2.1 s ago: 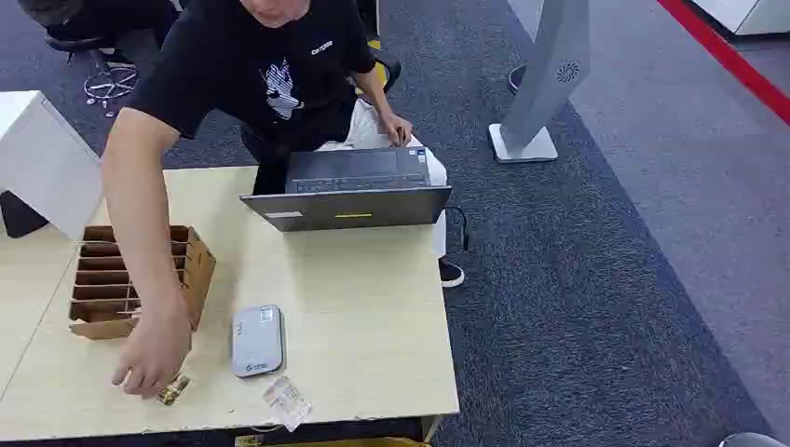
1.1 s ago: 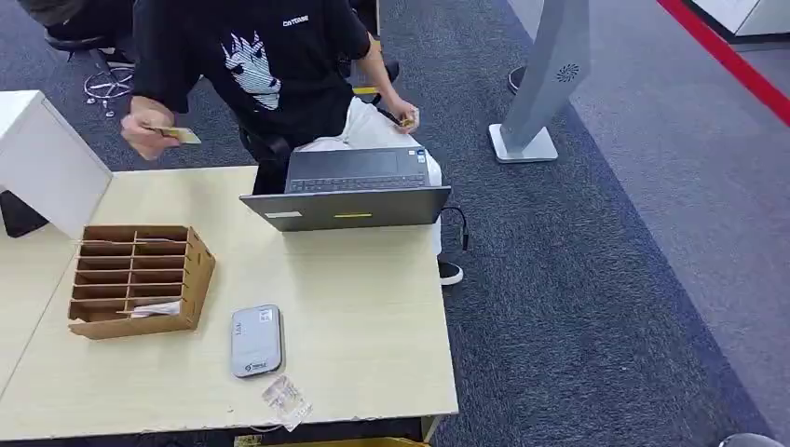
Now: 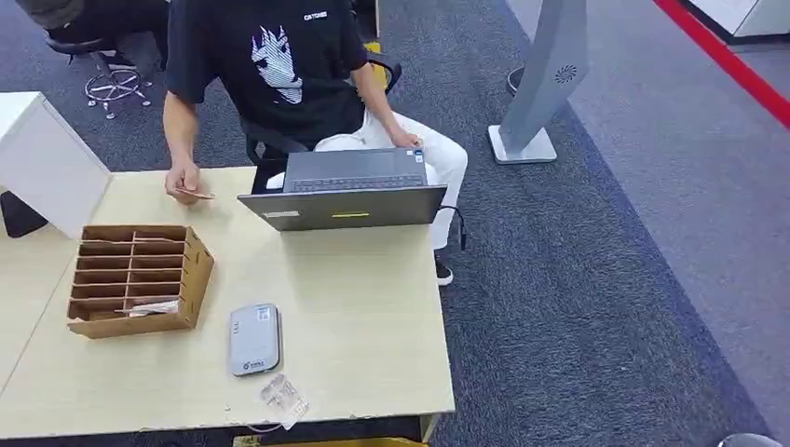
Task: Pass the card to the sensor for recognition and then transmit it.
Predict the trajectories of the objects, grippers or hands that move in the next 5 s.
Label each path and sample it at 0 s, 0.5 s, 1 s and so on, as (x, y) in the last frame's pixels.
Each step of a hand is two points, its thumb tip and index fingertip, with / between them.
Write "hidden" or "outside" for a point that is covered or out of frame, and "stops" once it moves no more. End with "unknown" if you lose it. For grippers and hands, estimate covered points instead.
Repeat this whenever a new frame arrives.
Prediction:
gold patterned card: (195, 193) (184, 193) (40, 175) (77, 188) (35, 198) (68, 199) (207, 248) (222, 285) (236, 319) (239, 335) (209, 320)
robot hand: outside outside (31, 228)/(52, 201) (52, 228)/(78, 204) (35, 212)/(20, 200) (54, 212)/(43, 199) (197, 256)/(194, 237) (212, 291)/(211, 272) (224, 323)/(226, 305) (228, 338)/(230, 322) (201, 325)/(201, 310)
human hand on the left: (190, 188)/(193, 201) (178, 184)/(172, 195) (49, 162)/(38, 158) (83, 179)/(70, 177) (54, 183)/(42, 179) (99, 233)/(77, 233) (147, 222)/(151, 240) (257, 159)/(258, 173) (347, 112)/(347, 123) (353, 119)/(356, 131) (308, 127)/(311, 136)
human hand on the right: (402, 147)/(415, 149) (389, 151)/(400, 154) (394, 149)/(405, 153) (395, 148)/(406, 152) (396, 148)/(407, 152) (396, 148)/(407, 152) (396, 148)/(407, 152) (367, 128)/(373, 136) (346, 115)/(348, 125) (350, 120)/(355, 131) (352, 121)/(357, 134)

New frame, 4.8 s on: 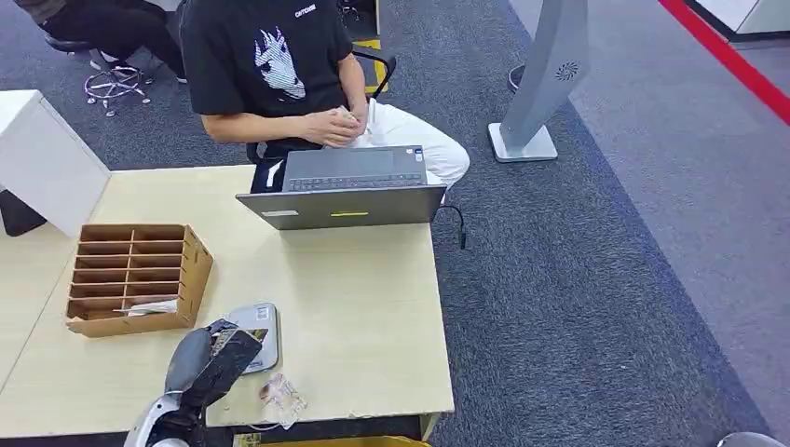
gold patterned card: (239, 338) (164, 292) (88, 246) (12, 200) (170, 167) (328, 134) (349, 122) (335, 115) (320, 107) (318, 112) (319, 122)
robot hand: (230, 342)/(231, 326) (158, 300)/(155, 285) (86, 258)/(79, 244) (15, 216)/(4, 204) (63, 247)/(60, 207) (111, 278)/(117, 210) outside outside outside (10, 350)/(16, 292) (37, 335)/(34, 277)
human hand on the left: (351, 115)/(357, 127) (244, 144)/(242, 150) (137, 173)/(127, 172) (30, 202)/(12, 195) (177, 168)/(168, 169) (325, 133)/(323, 142) (345, 118)/(348, 133) (333, 107)/(339, 127) (321, 96)/(325, 121) (318, 101)/(320, 126) (319, 112)/(319, 135)
human hand on the right: (352, 119)/(355, 132) (351, 126)/(360, 136) (351, 133)/(364, 140) (351, 140)/(368, 144) (354, 132)/(364, 141) (357, 124)/(360, 137) (350, 118)/(351, 133) (339, 112)/(340, 128) (328, 107)/(326, 123) (323, 113)/(321, 128) (325, 122)/(322, 136)

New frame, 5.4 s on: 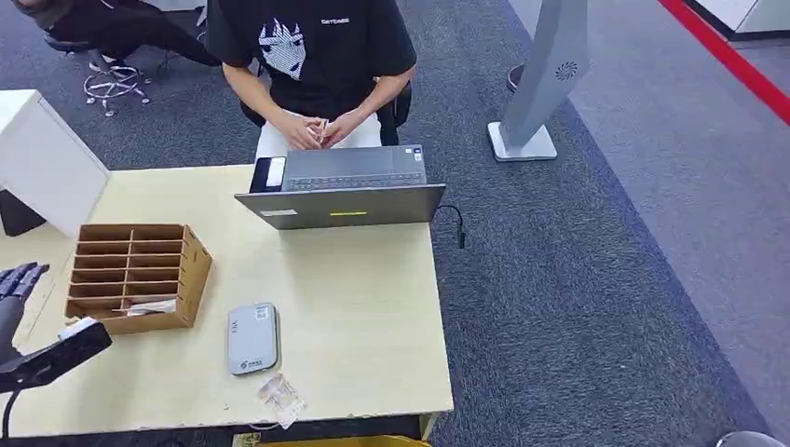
robot hand: (58, 324)/(48, 265) (64, 312)/(58, 253) (93, 324)/(91, 272) (111, 338)/(110, 290) (116, 341)/(117, 295) (111, 338)/(112, 291) (115, 313)/(115, 261) (122, 309)/(122, 257) (132, 312)/(133, 261) (138, 317)/(146, 267) (133, 316)/(143, 301)

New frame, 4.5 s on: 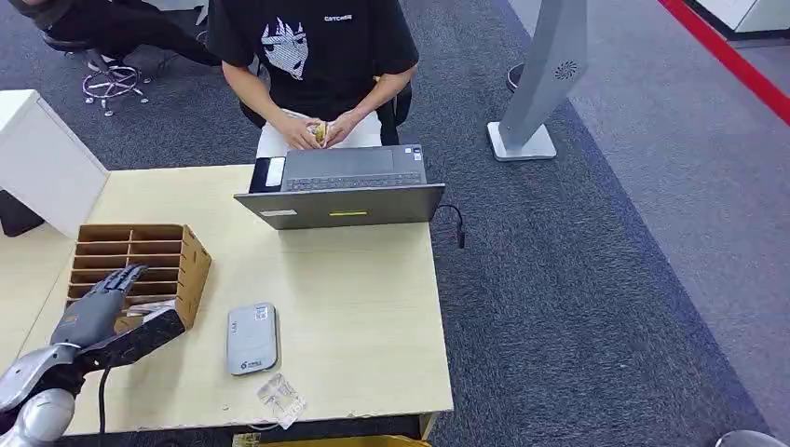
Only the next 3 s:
gold patterned card: (321, 131) (320, 132) (321, 131) (322, 129) (326, 129) (334, 131) (343, 133)
beige card: (140, 311) (137, 310) (110, 290) (84, 270) (58, 250) (33, 230) (9, 210)
robot hand: (138, 317)/(146, 267) (133, 316)/(143, 301) (108, 296)/(111, 279) (82, 276)/(79, 258) (67, 264)/(59, 245) outside outside
human hand on the left: (318, 121)/(317, 144) (318, 122)/(317, 144) (291, 86)/(284, 94) (264, 49)/(250, 44) (211, 54)/(196, 44) (117, 121)/(111, 120) (23, 188)/(26, 196)
human hand on the right: (330, 127)/(325, 144) (330, 127)/(325, 144) (328, 128)/(324, 144) (326, 129)/(323, 144) (327, 129)/(326, 145) (331, 129)/(335, 145) (336, 129)/(344, 146)

